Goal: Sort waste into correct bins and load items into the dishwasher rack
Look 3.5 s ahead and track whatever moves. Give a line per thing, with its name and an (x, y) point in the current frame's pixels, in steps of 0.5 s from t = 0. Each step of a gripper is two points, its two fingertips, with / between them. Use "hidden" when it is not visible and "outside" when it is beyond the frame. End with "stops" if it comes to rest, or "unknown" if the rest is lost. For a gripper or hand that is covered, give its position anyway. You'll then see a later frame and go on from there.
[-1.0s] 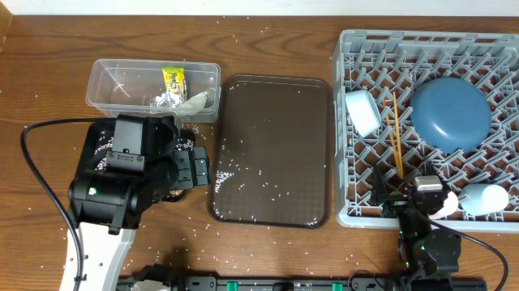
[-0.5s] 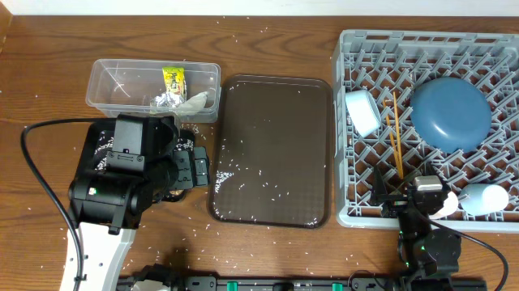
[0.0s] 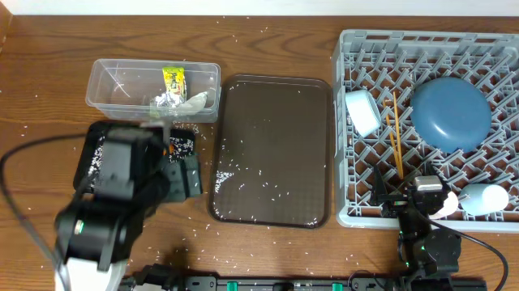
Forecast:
robot's left gripper: (150, 172)/(195, 168) (145, 161)/(191, 160) (160, 162)/(203, 169) (164, 164)/(206, 172) stops

